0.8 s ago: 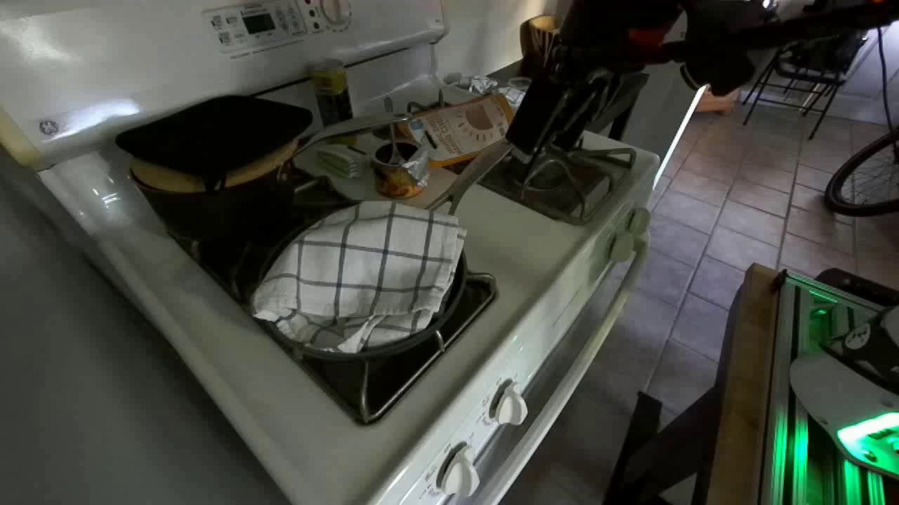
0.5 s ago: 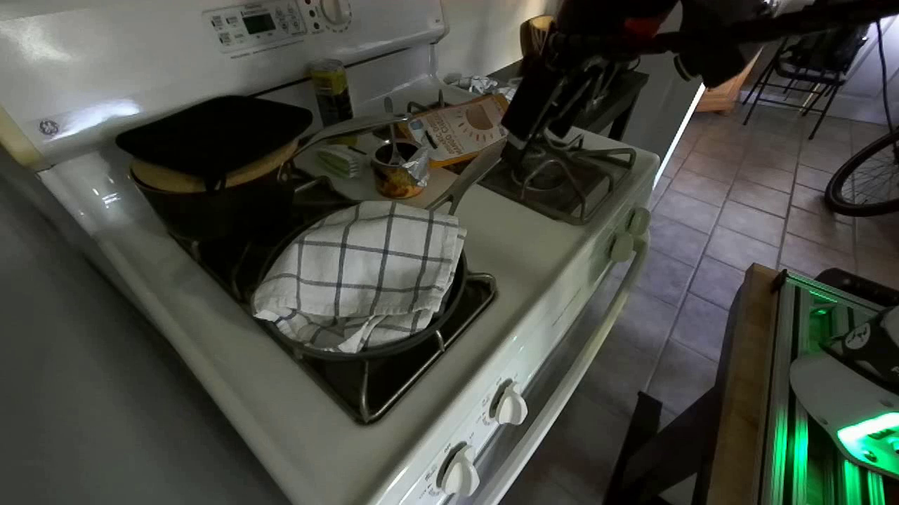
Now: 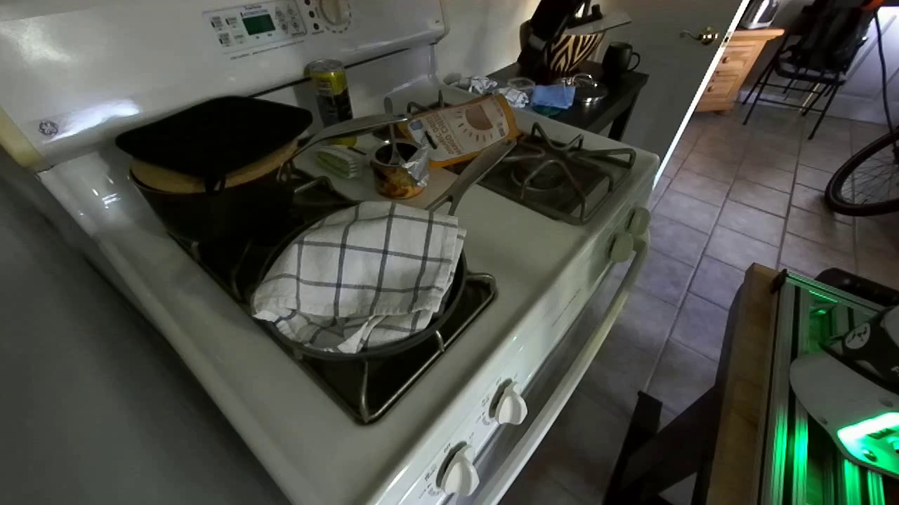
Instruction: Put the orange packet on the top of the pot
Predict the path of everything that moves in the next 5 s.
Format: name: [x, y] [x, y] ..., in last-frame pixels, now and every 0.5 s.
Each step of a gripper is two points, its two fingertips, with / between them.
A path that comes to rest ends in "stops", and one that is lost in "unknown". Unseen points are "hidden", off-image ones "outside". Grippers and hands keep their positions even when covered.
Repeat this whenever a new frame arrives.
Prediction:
orange and white packet: [459, 130] [459, 130] [459, 130] [459, 130] [459, 130] [459, 130] [461, 132] [462, 128] [471, 81] [469, 9] [343, 13]
gripper: [547, 39]/[526, 65] [548, 10]/[540, 35] [510, 12]/[495, 41] [494, 32]/[486, 50] [481, 72]/[481, 80] [451, 111]/[454, 116] [456, 116]/[460, 120] [455, 129]/[456, 130] [468, 68]/[468, 68] outside outside

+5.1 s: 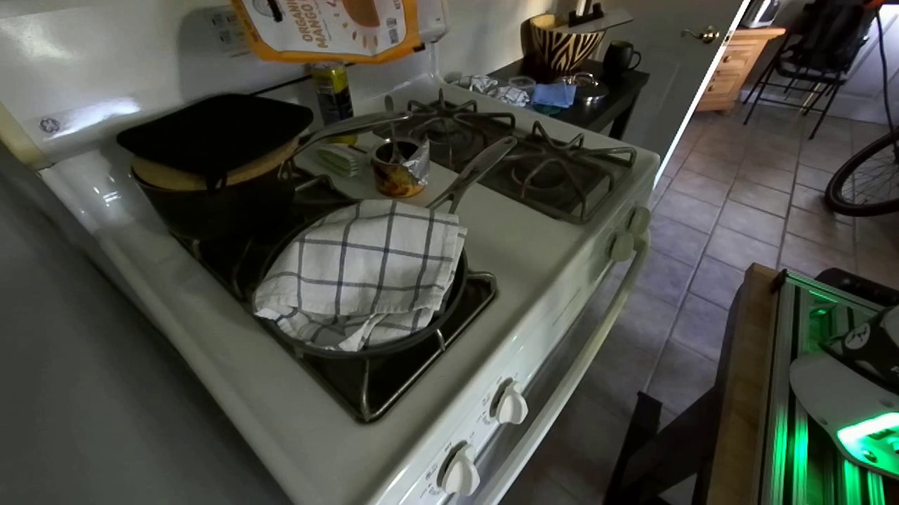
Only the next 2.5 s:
orange and white packet: [326, 14] [319, 22] [225, 79] [219, 93] [214, 107] [211, 116]
gripper: outside [325, 4]/[325, 4] [243, 62]/[241, 61] [233, 85]/[231, 85] [218, 105]/[214, 105] [270, 73]/[231, 74]

